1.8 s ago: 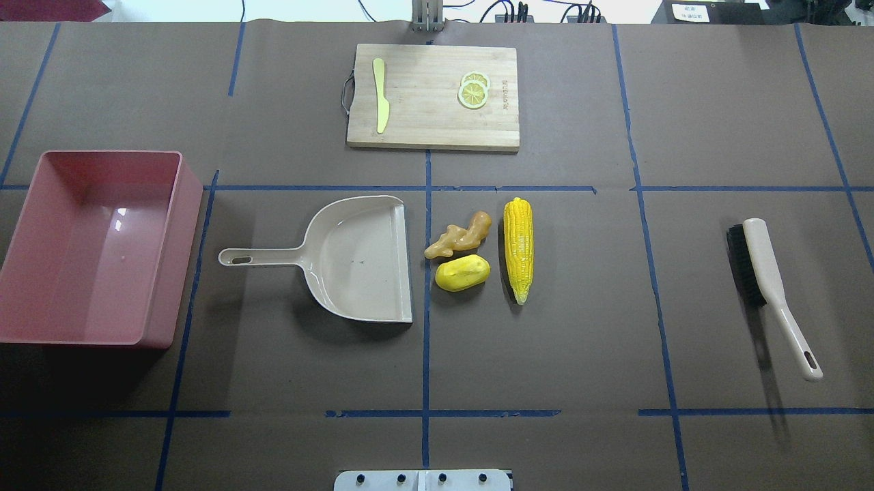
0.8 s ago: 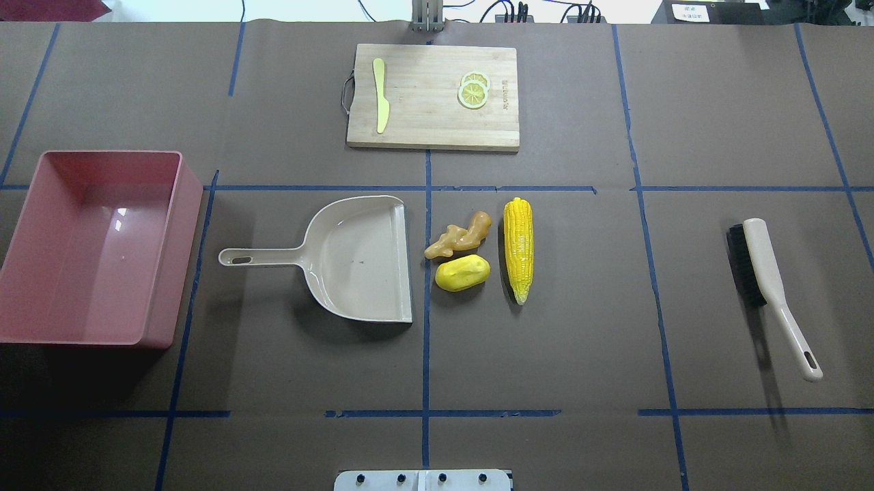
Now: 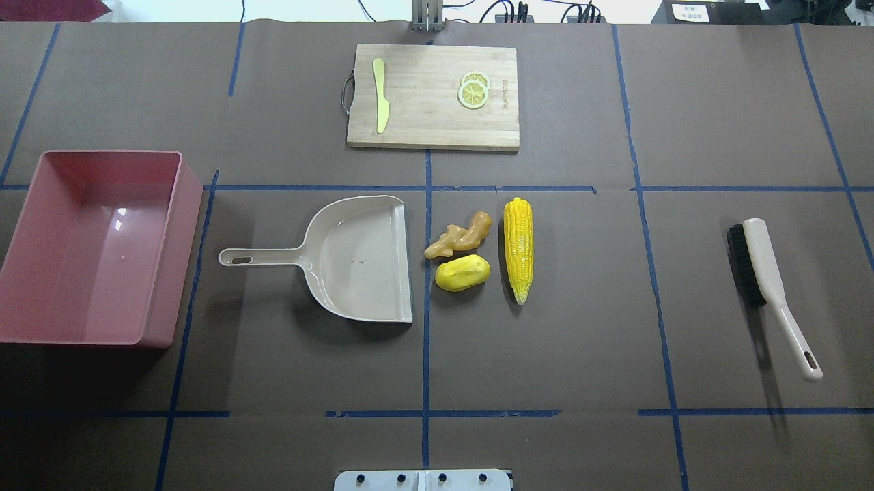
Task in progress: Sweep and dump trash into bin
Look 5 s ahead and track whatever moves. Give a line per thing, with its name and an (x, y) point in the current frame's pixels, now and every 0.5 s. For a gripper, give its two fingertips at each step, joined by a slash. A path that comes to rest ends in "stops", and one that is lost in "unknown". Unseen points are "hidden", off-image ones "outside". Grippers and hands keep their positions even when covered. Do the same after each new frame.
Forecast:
beige hand brush with black bristles: (769, 286) (769, 286) (769, 286) (769, 286) (769, 286) (769, 286) (769, 286) (769, 286) (773, 284) (773, 256) (740, 226)
robot's left gripper: outside outside outside outside/(19, 161) (5, 139)/(45, 168) (16, 141)/(54, 172) (17, 141)/(55, 172) (18, 142)/(56, 174) (20, 142)/(58, 174) (83, 135)/(114, 172) (166, 159)/(180, 205)
robot's right gripper: outside outside outside (837, 193)/outside (797, 247)/(847, 253) (764, 292)/(814, 296) (763, 327)/(815, 330) (766, 333)/(804, 336) (775, 333)/(790, 334) (774, 309)/(789, 310) (745, 279)/(760, 281)

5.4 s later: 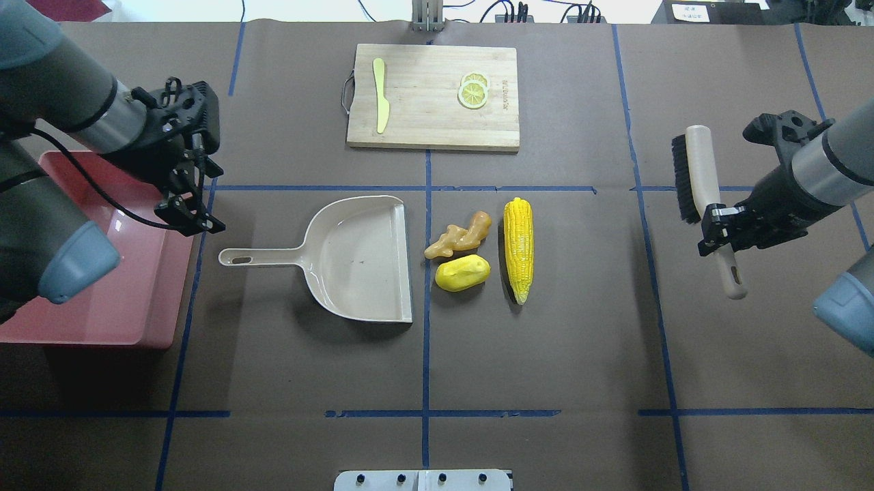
beige hand brush with black bristles: (706, 199) (684, 194) (662, 188) (655, 187) (655, 188) (654, 188) (654, 189) (653, 194) (641, 219) (621, 250) (588, 264)
robot's left gripper: (217, 178)/(219, 228) (265, 196)/(265, 246) (277, 206)/(277, 254) (284, 228)/(283, 276) (279, 230)/(279, 278) (271, 233)/(270, 280) (265, 248)/(265, 267) (263, 247)/(263, 264) (258, 255)/(258, 272) (271, 257)/(271, 275) (282, 264)/(282, 282)
robot's right gripper: (702, 253)/(717, 255) (664, 241)/(680, 242) (654, 241)/(670, 242) (652, 241)/(668, 243) (651, 242)/(667, 243) (650, 242)/(667, 243) (650, 242)/(666, 243) (650, 247)/(666, 248) (640, 271)/(656, 272) (621, 301)/(637, 301) (596, 317)/(611, 315)

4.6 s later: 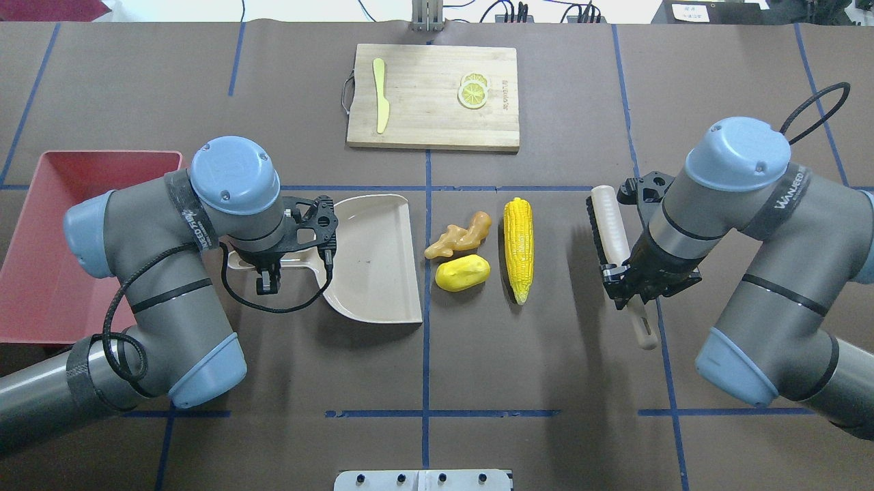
beige dustpan: (350, 259) (357, 264) (361, 268) (368, 268) (380, 258) (382, 251) (395, 237) (402, 221) (301, 150) (131, 133) (2, 136)
beige hand brush with black bristles: (617, 256) (582, 266) (531, 269) (480, 272) (450, 275) (459, 259) (511, 214) (563, 169) (628, 145) (703, 150) (762, 174)
yellow corn cob: (519, 248) (519, 248) (489, 249) (451, 250) (416, 251) (413, 245) (422, 231) (426, 215) (321, 135) (151, 118) (5, 128)
tan ginger root: (459, 236) (459, 236) (442, 240) (412, 250) (370, 266) (376, 260) (383, 247) (385, 232) (279, 167) (124, 153) hidden
yellow toy potato: (463, 273) (463, 273) (446, 281) (424, 290) (403, 295) (408, 287) (418, 275) (423, 260) (322, 187) (150, 171) (5, 177)
robot's left gripper: (273, 259)/(274, 276) (282, 265)/(283, 283) (283, 271)/(284, 289) (290, 272)/(290, 290) (303, 265)/(304, 283) (313, 262)/(315, 279) (329, 269)/(331, 286) (323, 246)/(325, 263) (222, 195)/(226, 214) (39, 191)/(42, 210) outside
robot's right gripper: (619, 306)/(634, 305) (588, 316)/(603, 315) (533, 313)/(548, 312) (478, 318)/(493, 316) (445, 331)/(461, 329) (445, 313)/(461, 312) (485, 265)/(502, 266) (552, 228)/(569, 231) (616, 205)/(633, 207) (701, 212)/(717, 212) (762, 235)/(778, 235)

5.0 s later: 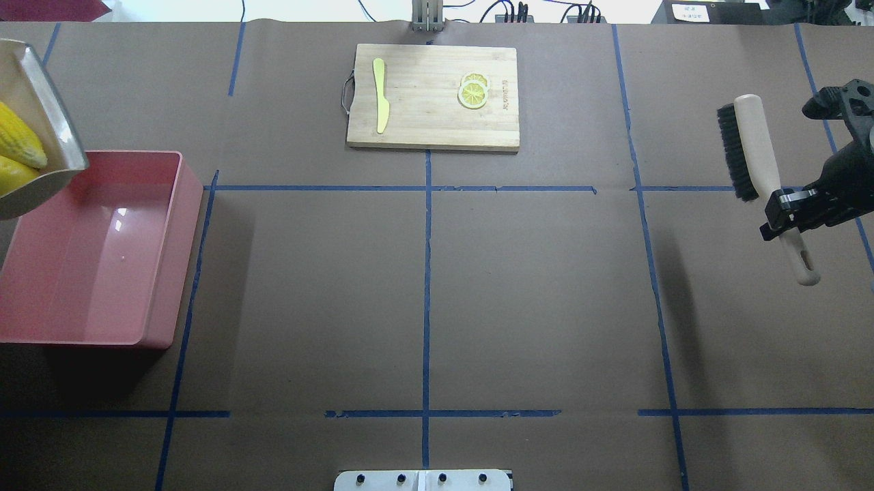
beige dustpan: (0, 136) (0, 154) (0, 171) (0, 187) (0, 192) (0, 190) (0, 187) (0, 186) (0, 185) (0, 184) (9, 174)
beige hand brush with black bristles: (763, 175) (778, 188) (793, 202) (807, 218) (814, 243) (817, 264) (817, 275) (811, 281) (802, 287) (790, 290) (778, 288)
yellow corn cob: (3, 128) (2, 153) (1, 178) (19, 201) (99, 211) (148, 215) stops
tan ginger root: hidden hidden hidden hidden (41, 215) (84, 223) (129, 230) stops
yellow toy potato: (3, 177) (2, 199) (1, 221) (3, 238) (53, 243) (114, 264) (145, 285) stops
robot's right gripper: (762, 236)/(779, 235) (782, 248)/(798, 247) (796, 260)/(813, 260) (808, 272)/(824, 271) (823, 296)/(839, 297) (822, 316)/(837, 317) (824, 322)/(839, 325) (819, 327)/(834, 329) (811, 335)/(826, 336) (804, 336)/(832, 339) (790, 320)/(845, 322)

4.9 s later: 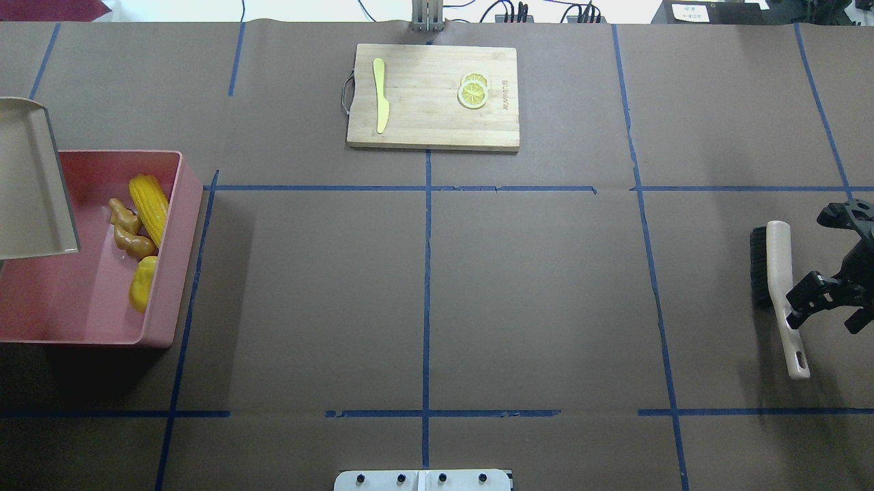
beige dustpan: (0, 183) (33, 150) (94, 125) (221, 173) (291, 216) (331, 248) (336, 259) stops
robot's left gripper: outside outside outside (120, 183)/(121, 205) (222, 216)/(220, 234) (254, 237)/(251, 254) (259, 248)/(256, 265) (266, 249)/(263, 269) (268, 238)/(264, 279) (257, 209)/(264, 259) (129, 119)/(167, 166)
robot's right gripper: (793, 327)/(847, 330) (788, 267)/(843, 267) (829, 193)/outside (831, 174)/outside (827, 168)/outside stops

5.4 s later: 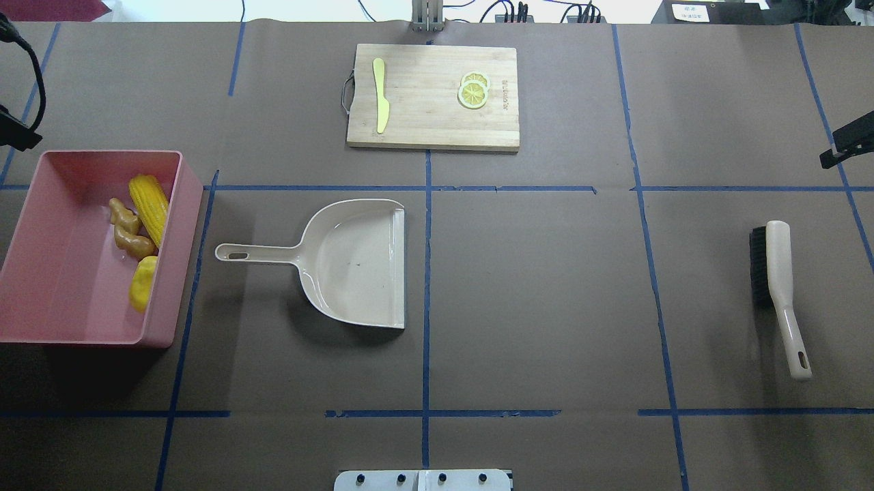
robot's left gripper: outside/(35, 140) outside outside outside outside outside outside outside stops
robot's right gripper: (824, 165)/outside (823, 162)/outside (823, 161)/outside (823, 161)/outside (823, 161)/outside (825, 165)/outside (826, 166)/outside (834, 164)/outside outside outside outside

